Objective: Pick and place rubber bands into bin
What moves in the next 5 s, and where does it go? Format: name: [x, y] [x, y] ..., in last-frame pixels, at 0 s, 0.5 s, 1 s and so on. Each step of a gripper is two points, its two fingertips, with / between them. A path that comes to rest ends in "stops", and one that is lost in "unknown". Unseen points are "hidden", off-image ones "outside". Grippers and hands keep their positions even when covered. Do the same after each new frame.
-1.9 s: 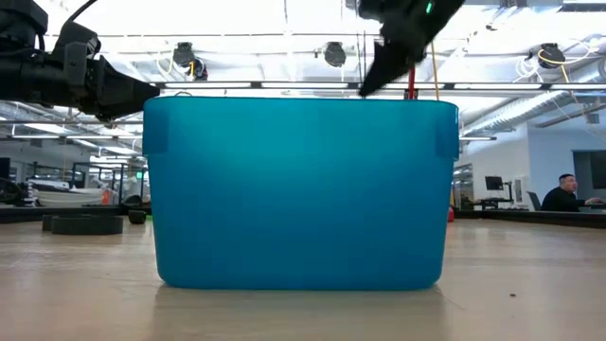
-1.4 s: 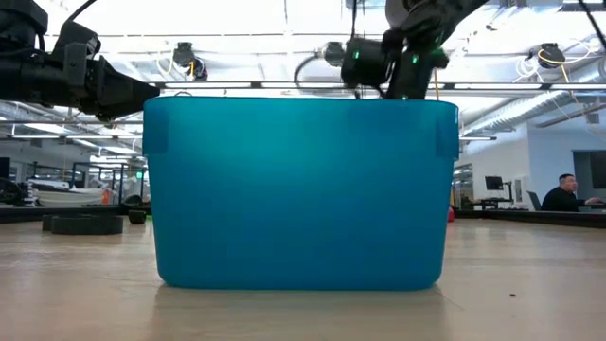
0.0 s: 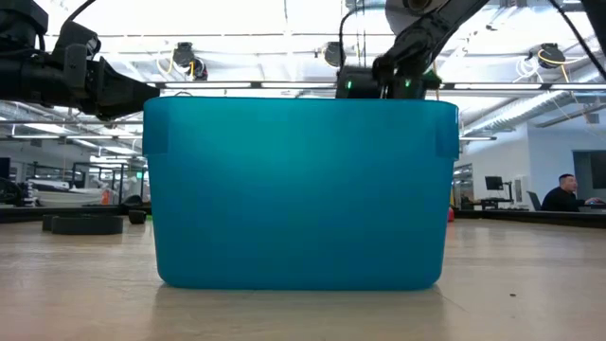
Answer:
tan rubber band: hidden [345, 90] [314, 28] [295, 33] [289, 63] hidden hidden hidden hidden hidden hidden
robot's right gripper: [387, 207]/[387, 207] [346, 59]/[346, 59] outside outside [275, 63]/[275, 63] [308, 141]/[308, 142] [308, 142]/[308, 142] [317, 134]/[314, 142] [327, 99]/[322, 118] [331, 10]/[324, 29] [328, 108]/[330, 110]

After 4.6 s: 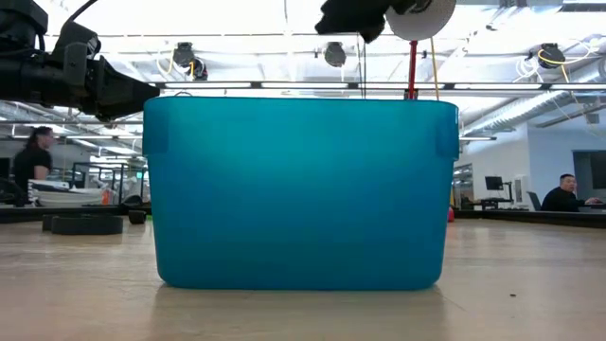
robot's right gripper: [324, 19]/[321, 33] [328, 124]/[330, 126] [339, 201]/[339, 198] [336, 207]/[337, 204] [336, 215]/[336, 213] [336, 209]/[336, 209] [322, 85]/[322, 85] outside [298, 58]/[298, 58] [305, 138]/[305, 138] [327, 175]/[326, 175]

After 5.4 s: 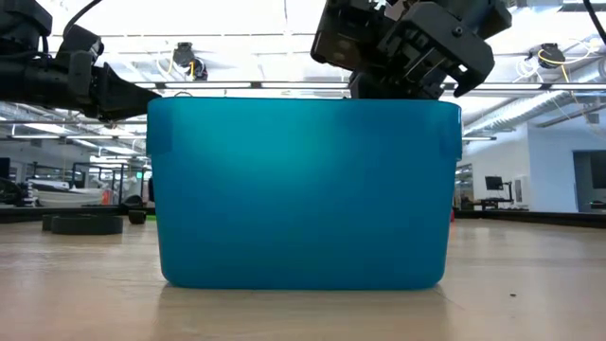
robot's right gripper: [326, 175]/[325, 175] [327, 161]/[323, 166] [340, 14]/[332, 34] [340, 108]/[340, 110] [350, 168]/[342, 164] [358, 221]/[349, 216] [356, 223]/[354, 222] [350, 201]/[350, 201] [324, 65]/[324, 65] outside [296, 70]/[296, 70]

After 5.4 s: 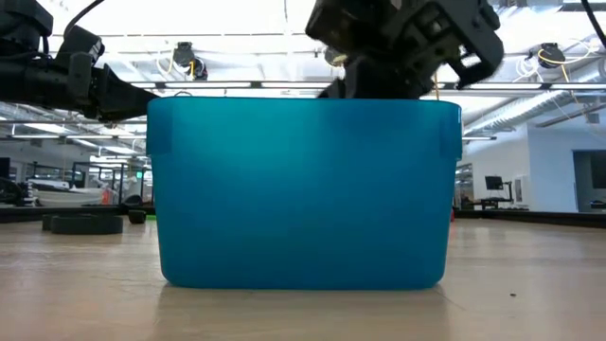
wide black rubber band: [83, 224] [83, 224] [83, 224] [83, 224] [83, 224] [83, 224] [83, 224] [85, 224] [90, 224] [123, 170] hidden
robot's left gripper: [162, 109]/[162, 102] [162, 109]/[162, 103] [162, 109]/[162, 103] [164, 104]/[161, 96] [168, 70]/[156, 55] [160, 107]/[147, 101] [117, 198]/[100, 201] [114, 224]/[96, 230] [133, 220]/[132, 221] [165, 129]/[165, 129] outside
robot's right gripper: [315, 157]/[315, 157] [319, 167]/[319, 167] [321, 166]/[317, 167] [353, 57]/[342, 71] [434, 39]/[422, 53] [457, 41]/[444, 55] stops

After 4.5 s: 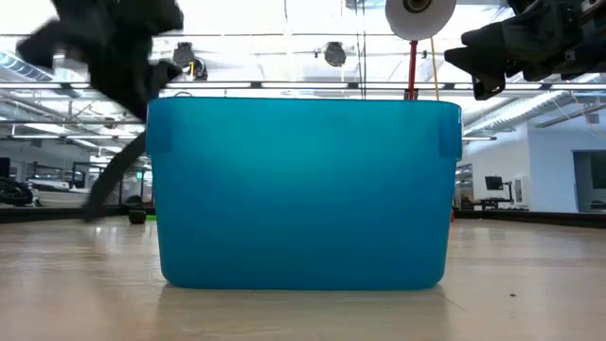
wide black rubber band: [123, 170] hidden [186, 5] [219, 72] [295, 125] hidden hidden hidden hidden hidden hidden
robot's left gripper: [165, 129]/[165, 129] outside outside outside [305, 96]/[304, 96] [306, 129]/[303, 126] [311, 133]/[309, 131] [311, 133]/[308, 131] [313, 120]/[310, 116] [257, 32]/[239, 10] [190, 7]/outside
robot's right gripper: [457, 41]/[444, 55] [457, 42]/[444, 55] [457, 41]/[444, 55] [457, 41]/[444, 55] [458, 41]/[444, 55] [458, 41]/[444, 56] [458, 42]/[444, 57] [458, 45]/[444, 59] [458, 45]/[444, 59] [458, 48]/[444, 61] [480, 30]/[458, 46]

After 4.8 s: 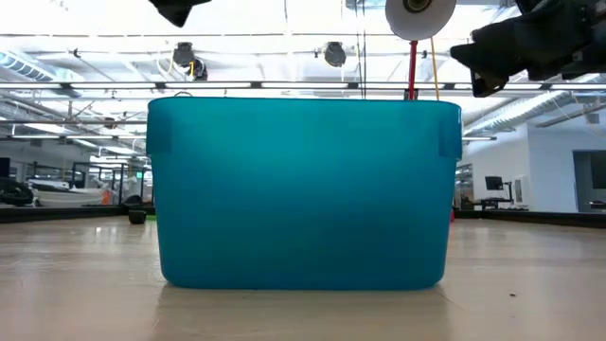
robot's left gripper: outside [179, 31]/[157, 11] [185, 34]/[168, 16] [185, 35]/[168, 17] [189, 41]/[175, 24] [194, 47]/[182, 32] stops
robot's right gripper: [466, 39]/[449, 53] [465, 32]/[448, 47] [396, 71]/[391, 75] [377, 185]/[373, 183] [352, 197]/[350, 195] [353, 226]/[353, 223] [358, 231]/[358, 230] [356, 186]/[356, 186] [350, 4]/[350, 4] [309, 79]/[309, 79] [312, 160]/[311, 160]

